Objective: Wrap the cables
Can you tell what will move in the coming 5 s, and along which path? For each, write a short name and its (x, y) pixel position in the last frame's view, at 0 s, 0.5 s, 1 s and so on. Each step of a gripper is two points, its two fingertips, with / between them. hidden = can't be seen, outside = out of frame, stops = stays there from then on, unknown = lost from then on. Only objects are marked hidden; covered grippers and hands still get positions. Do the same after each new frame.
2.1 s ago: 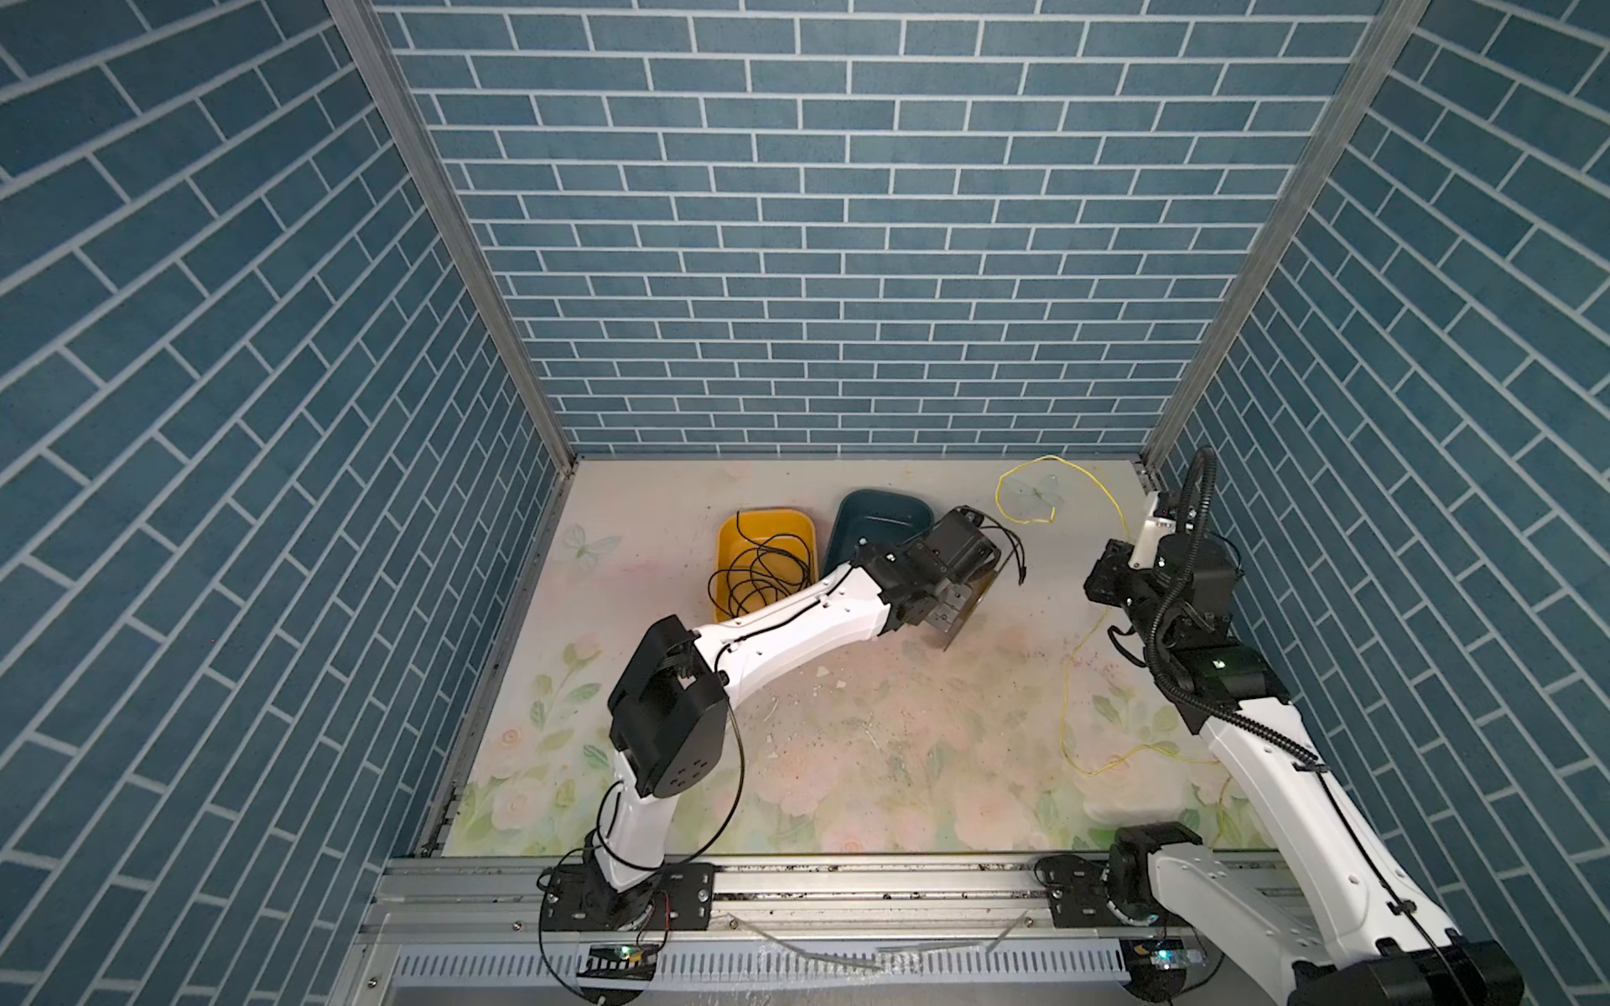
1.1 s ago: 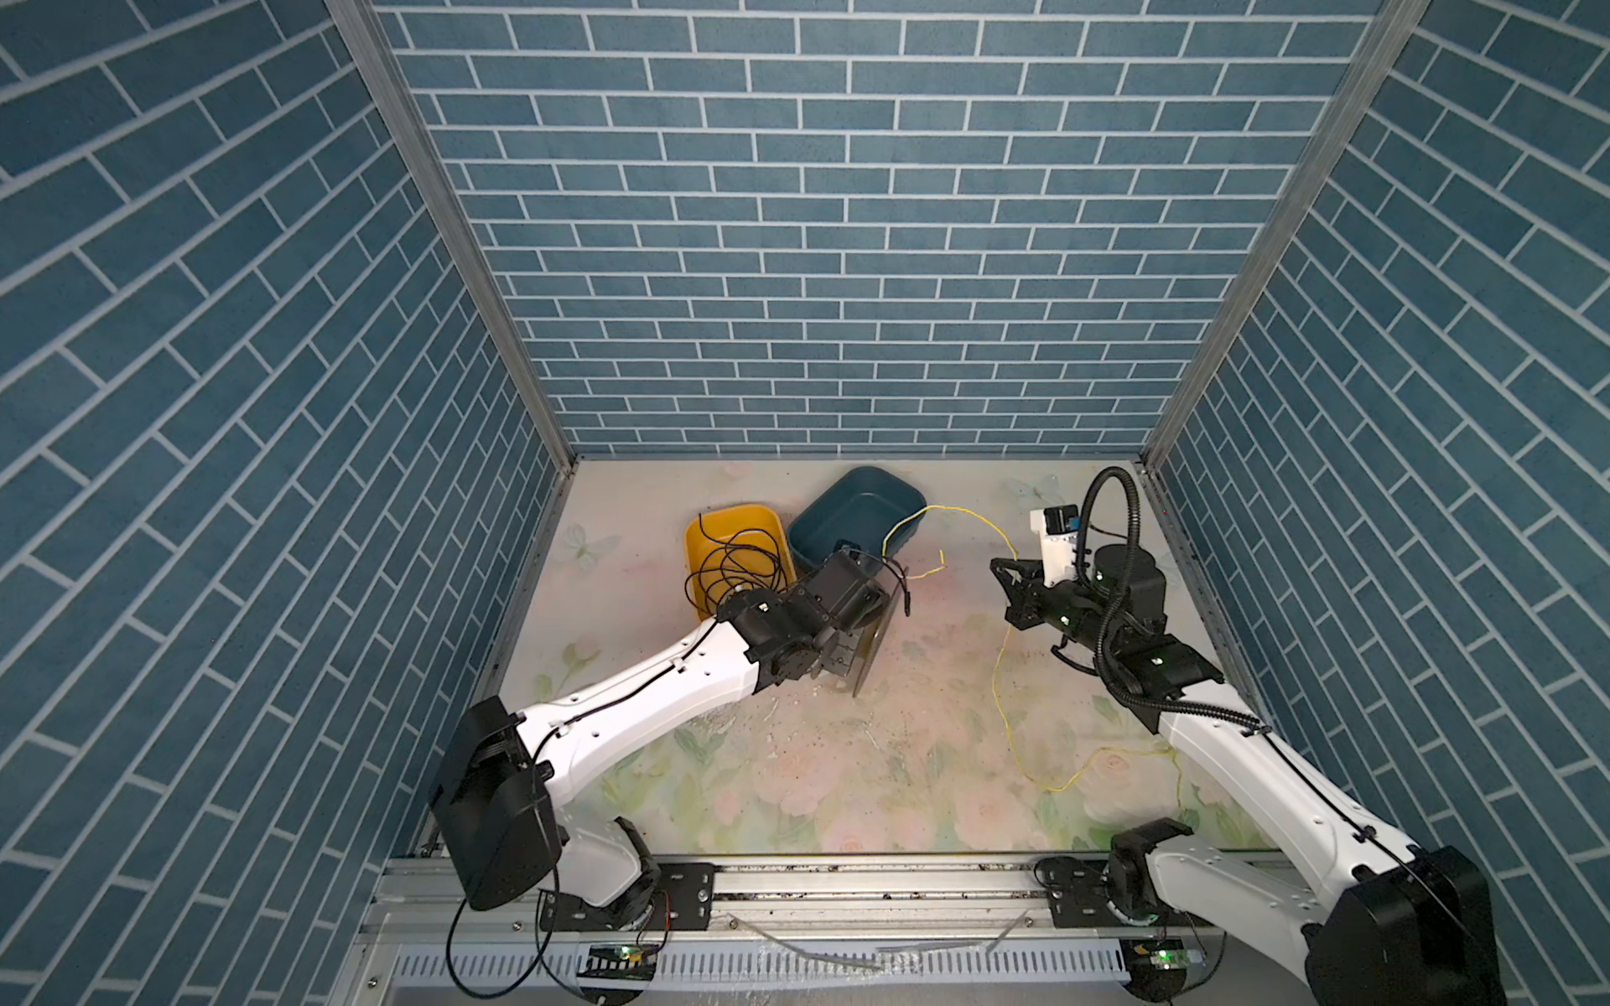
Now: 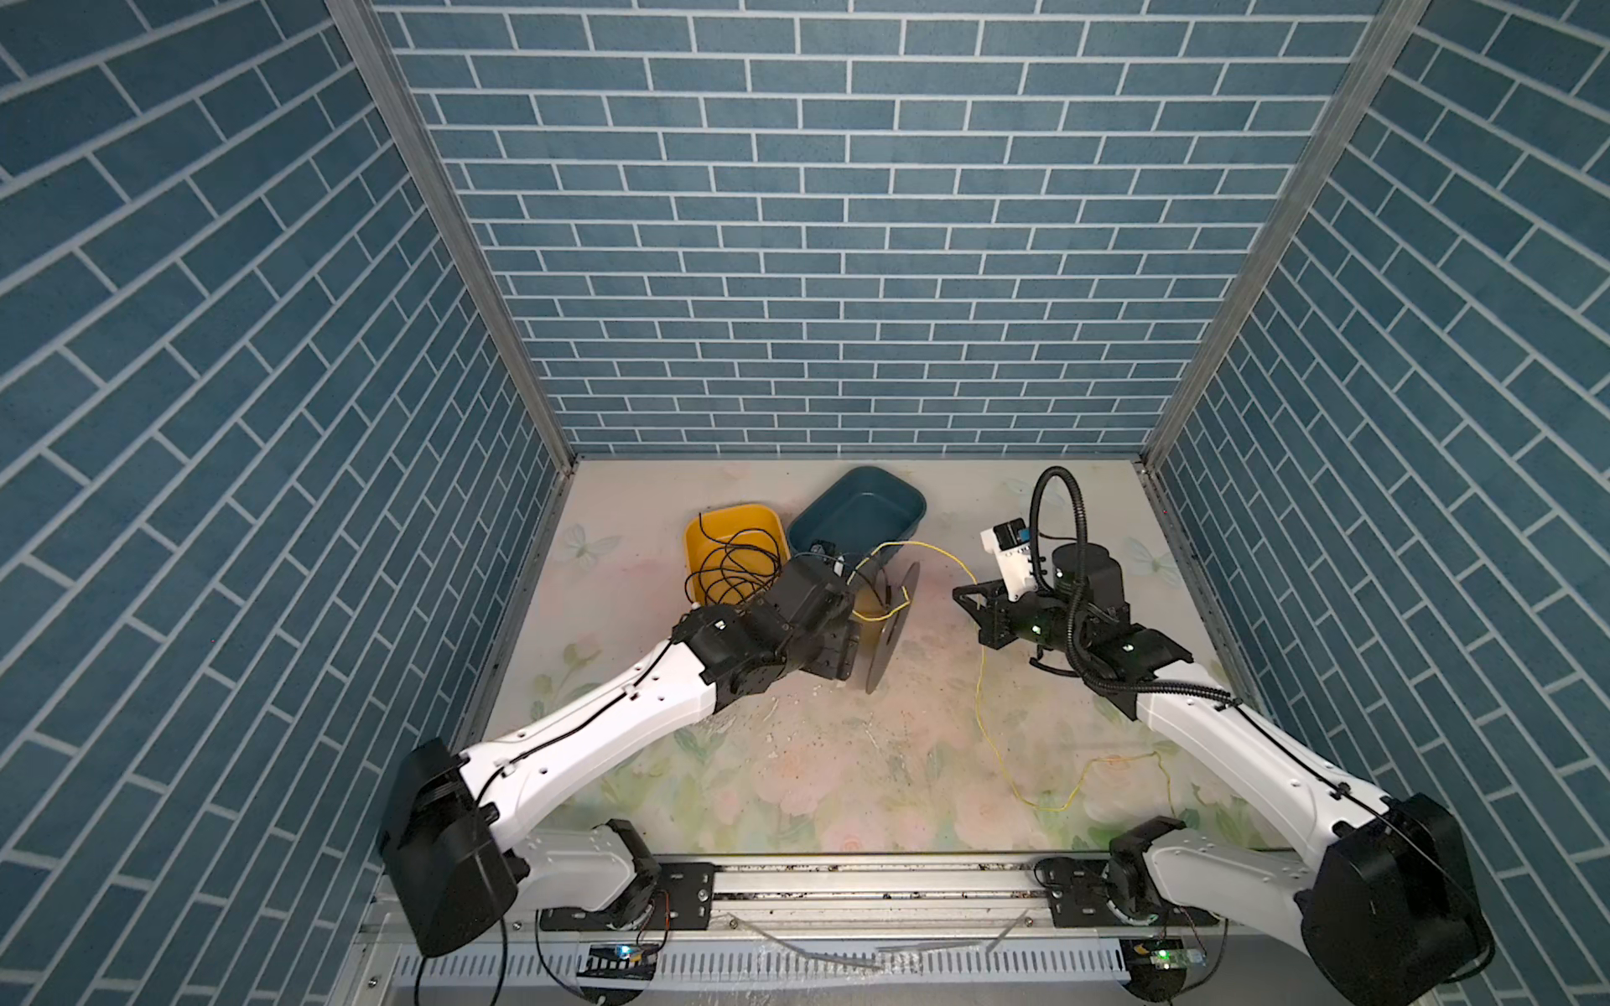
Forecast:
grey cable spool: (873, 624) (873, 624) (872, 623) (872, 619) (881, 606) (893, 585) (895, 580) (900, 571) (914, 552) (933, 528) (953, 498)
yellow cable: (981, 664) (994, 670) (1001, 672) (1003, 675) (1013, 678) (1022, 681) (1025, 680) (1032, 682) (1040, 682) (1046, 679) (1067, 666)
robot's left gripper: (805, 624)/(856, 639) (779, 627)/(831, 644) (822, 606)/(866, 620) (837, 598)/(864, 606) (834, 590)/(866, 599) (842, 592)/(874, 601) (847, 580)/(878, 588) (853, 574)/(880, 581) (860, 570)/(885, 576) (865, 555)/(890, 562) (919, 504)/(933, 509)
robot's right gripper: (953, 595)/(954, 594) (957, 611)/(958, 611) (967, 615)/(968, 615) (962, 612)/(963, 612) (974, 613)/(976, 613) (976, 603)/(976, 603) (981, 597)/(982, 596) (992, 576)/(993, 576) (1000, 564)/(1001, 563) (1020, 541)/(1021, 541) (1082, 536)/(1083, 536)

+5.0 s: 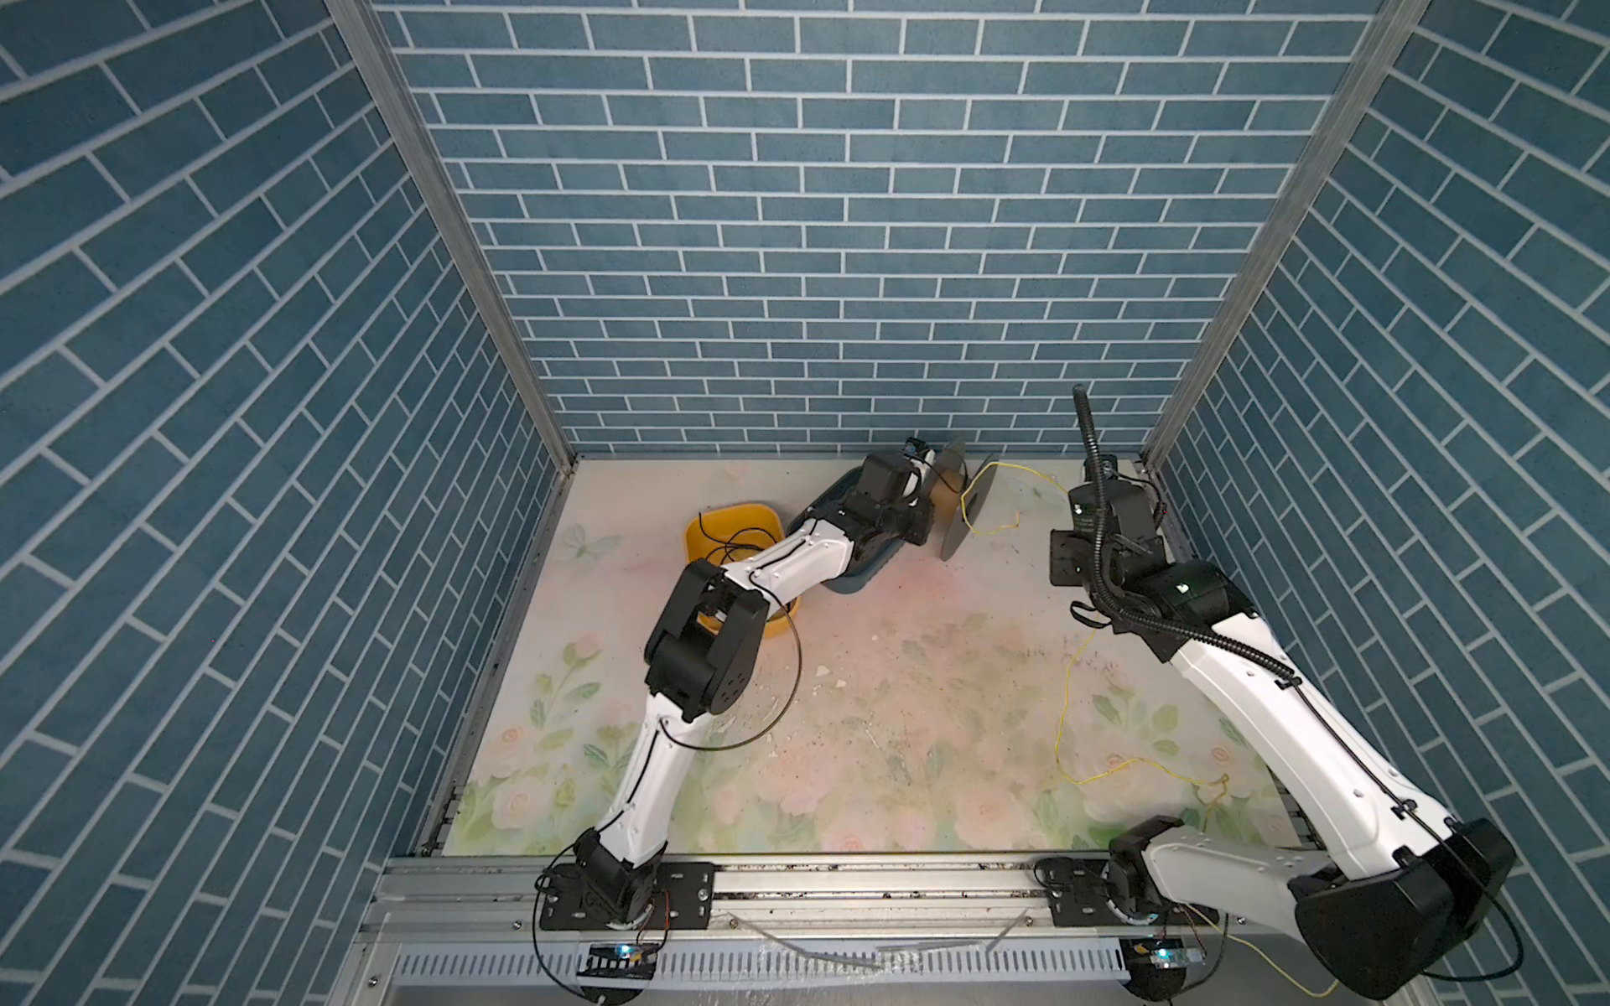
grey cable spool: (953, 498) (959, 503) (936, 528) (867, 574) (827, 616) stops
yellow cable: (1067, 666) (1071, 666) (1077, 666) (1047, 672) (1010, 680) (982, 690) (964, 699) stops
robot's left gripper: (919, 504)/(933, 509) (940, 499)/(941, 500) (905, 525)/(907, 526) (826, 587)/(829, 588) (796, 618)/(798, 619) (800, 628)/(802, 628) (795, 625)/(810, 626) (781, 625)/(817, 628) (780, 614)/(816, 617) (770, 595)/(811, 596) (798, 589)/(826, 588)
robot's right gripper: (1082, 536)/(1083, 536) (1090, 538)/(1092, 538) (1094, 541)/(1095, 541) (1043, 558)/(1044, 557) (983, 571)/(984, 571) (932, 587)/(933, 586) stops

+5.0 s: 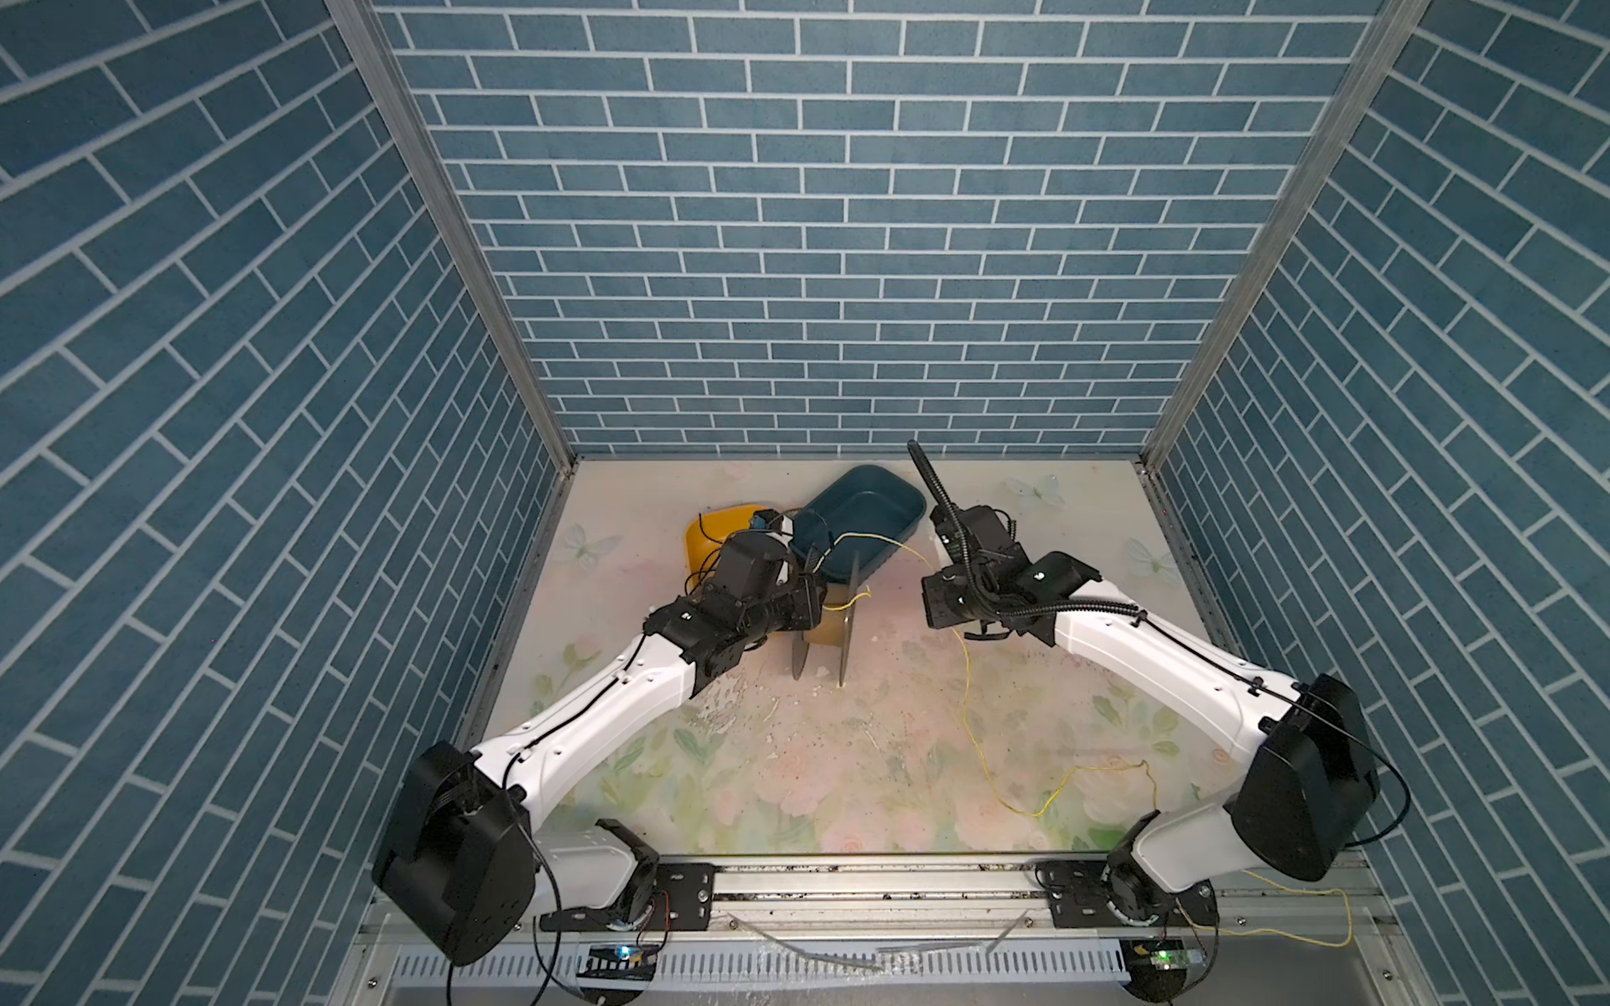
robot's left gripper: (798, 589)/(826, 588) (801, 586)/(814, 585) (806, 587)/(809, 587) (799, 587)/(803, 587) (786, 594)/(790, 594) (787, 593)/(791, 593) (787, 591)/(791, 591) (788, 585)/(792, 585) (790, 577)/(793, 577) stops
robot's right gripper: (933, 595)/(933, 595) (932, 595)/(933, 595) (924, 590)/(925, 590) (909, 586)/(920, 583) (901, 593)/(938, 579) (861, 598)/(877, 596) (828, 594)/(838, 597) (829, 598)/(836, 600) (834, 599)/(835, 599) (839, 610)/(840, 610) (829, 641)/(830, 641)

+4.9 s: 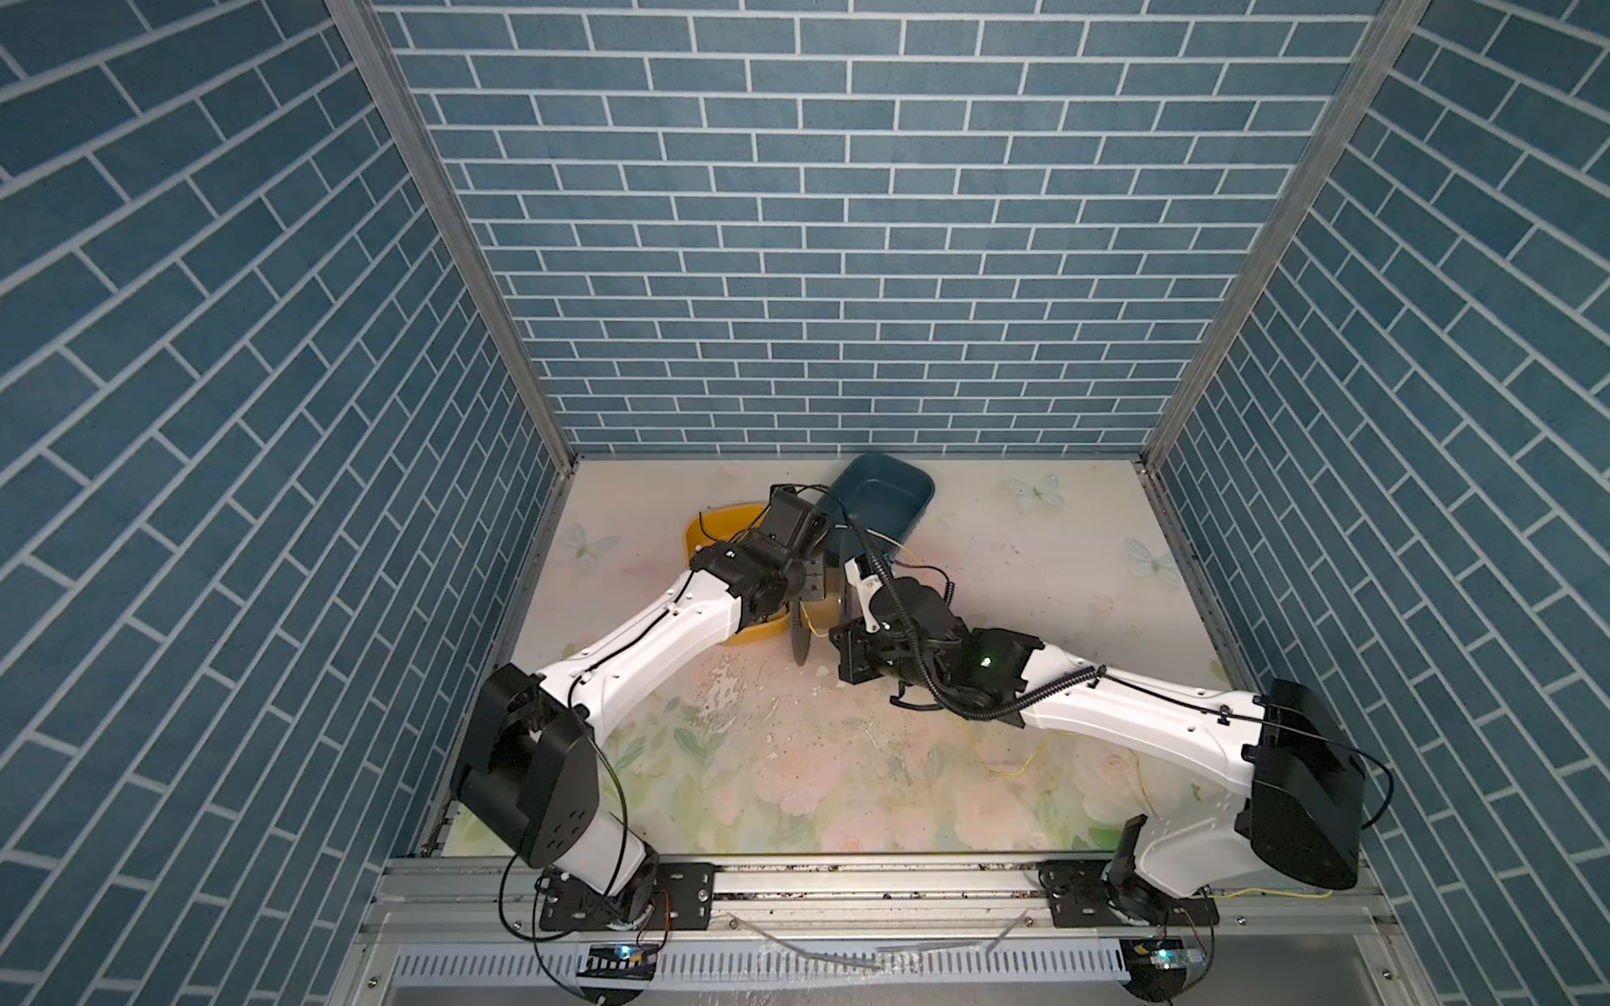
grey cable spool: (823, 599) (823, 599) (814, 601) (812, 607) (809, 613) (810, 612) (814, 602) (812, 591) (814, 565) (799, 548) (792, 536)
robot's left gripper: (798, 570)/(801, 570) (799, 570)/(802, 570) (791, 572)/(795, 572) (787, 574)/(790, 575) (784, 584)/(788, 584) (787, 580)/(791, 580) (782, 565)/(786, 565) (773, 553)/(776, 553) (767, 531)/(770, 530) (752, 525)/(755, 523) (749, 518)/(752, 517)
robot's right gripper: (830, 637)/(831, 636) (828, 648)/(832, 647) (855, 618)/(890, 602) (901, 628)/(940, 616) (890, 632)/(904, 628) (917, 616)/(918, 616) (929, 585)/(931, 585) (911, 588)/(912, 588) (871, 627)/(871, 626) (835, 634)/(846, 629) (870, 660)/(896, 645)

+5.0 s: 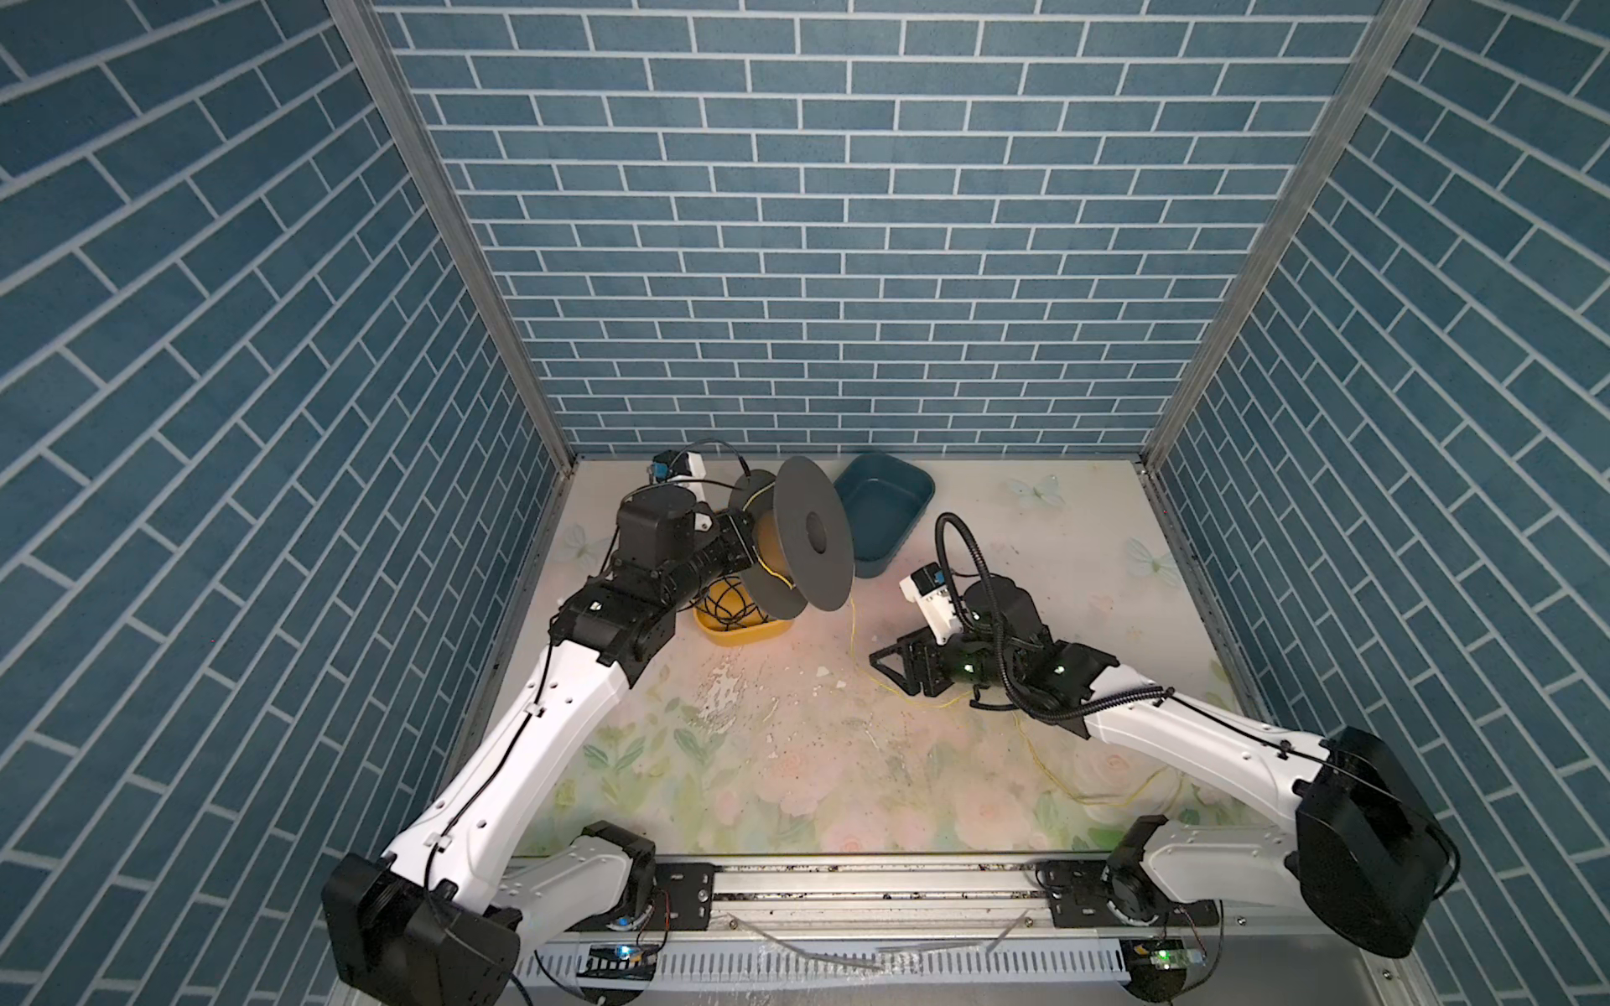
grey cable spool: (792, 536) (790, 536) (790, 536) (785, 531) (772, 521) (782, 523) (790, 533) (811, 548) (837, 570) (850, 591) (836, 594)
yellow cable: (971, 692) (971, 687) (971, 687) (969, 691) (958, 712) (948, 729) (951, 717) (965, 708) (971, 689) (967, 678) (956, 674)
robot's left gripper: (749, 518)/(752, 517) (746, 517)/(750, 516) (745, 516)/(748, 515) (743, 513)/(746, 512) (731, 504)/(734, 503) (742, 504)/(745, 503) (757, 511)/(761, 511) (783, 513)/(787, 513) (819, 529)/(823, 530) (842, 545)/(845, 547) (825, 553)/(829, 555)
robot's right gripper: (870, 660)/(896, 645) (871, 660)/(904, 643) (851, 665)/(879, 656) (852, 659)/(854, 659) (829, 685)/(830, 685) (793, 690)/(794, 688) (811, 662)/(811, 660) (854, 611)/(855, 610) (900, 558)/(901, 557) (920, 537)/(921, 536) (908, 545)/(916, 541)

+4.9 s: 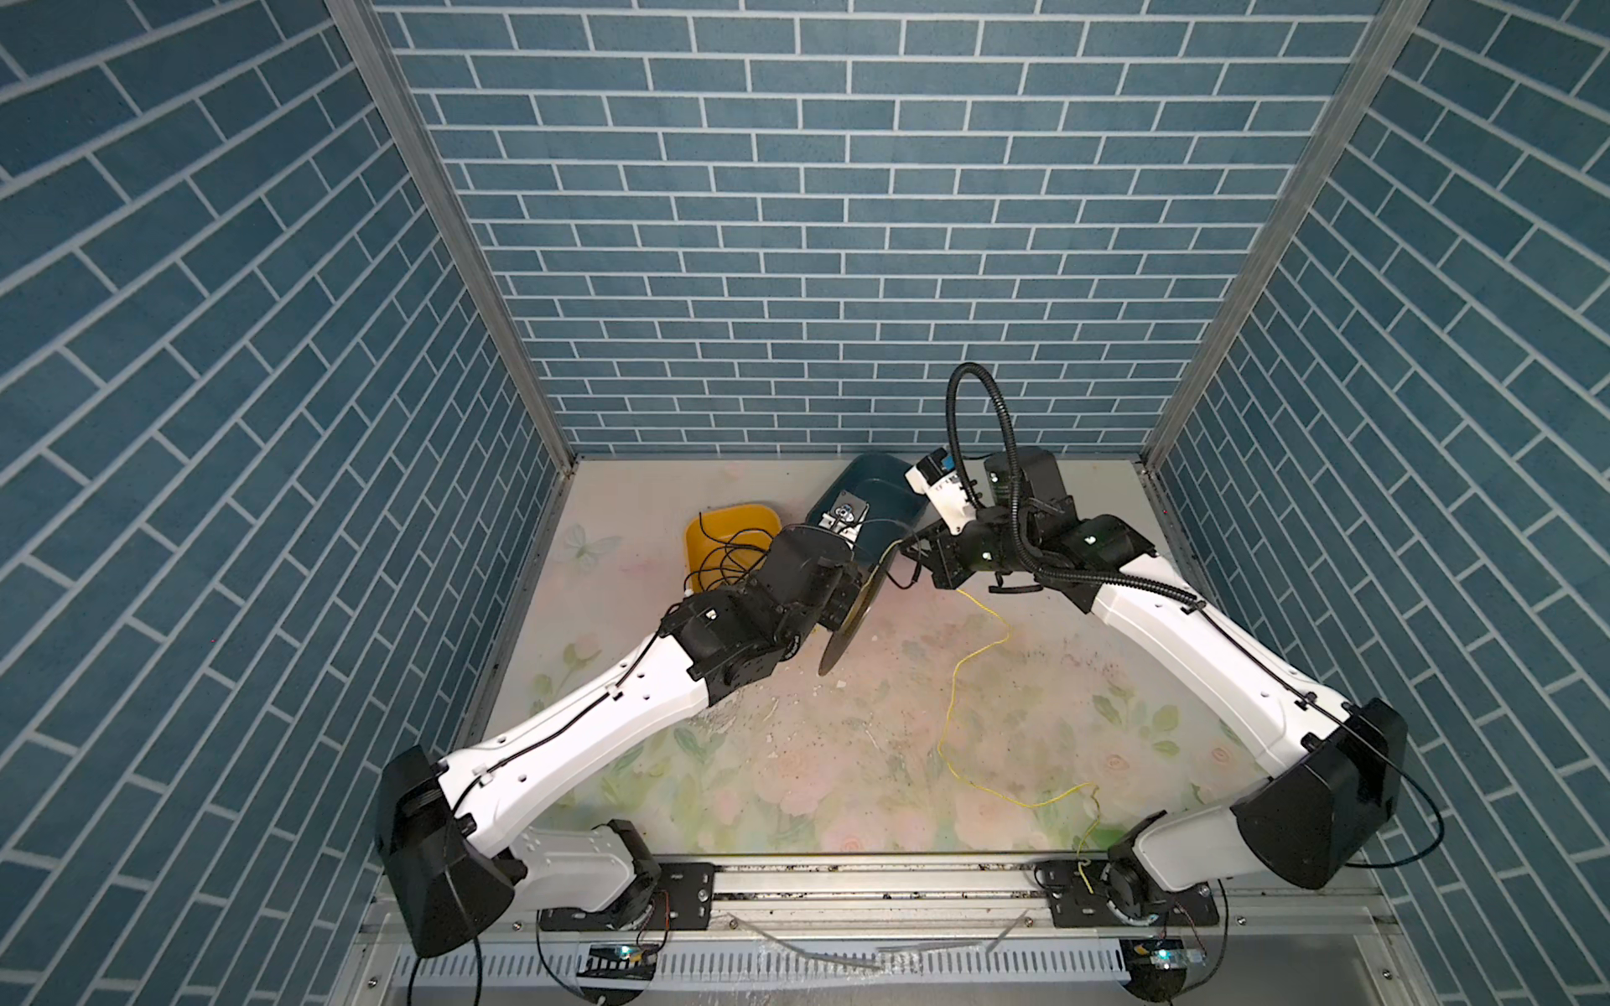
grey cable spool: (840, 599) (820, 578) (810, 566) (810, 560) (810, 558) (810, 567) (810, 573) (817, 571) (829, 566) (834, 556) (835, 530)
yellow cable: (961, 672) (937, 682) (926, 694) (928, 691) (925, 689) (882, 680) (860, 650) (874, 645) (892, 663) (889, 676) (862, 693)
robot's left gripper: (833, 554)/(836, 556) (791, 519)/(795, 520) (798, 517)/(801, 518) (800, 508)/(804, 509) (803, 509)/(807, 510) (799, 514)/(803, 516) (796, 526)/(799, 527) (809, 521)/(812, 523) (811, 512)/(815, 513) (806, 508)/(810, 508) (798, 486)/(801, 486)
robot's right gripper: (906, 546)/(908, 545) (935, 526)/(975, 511) (953, 552)/(994, 535) (967, 588)/(1001, 563) (927, 625)/(951, 598) (936, 612)/(937, 611) (953, 563)/(954, 562) (957, 518)/(959, 518) (940, 526)/(941, 526) (918, 550)/(919, 550) (877, 572)/(877, 572)

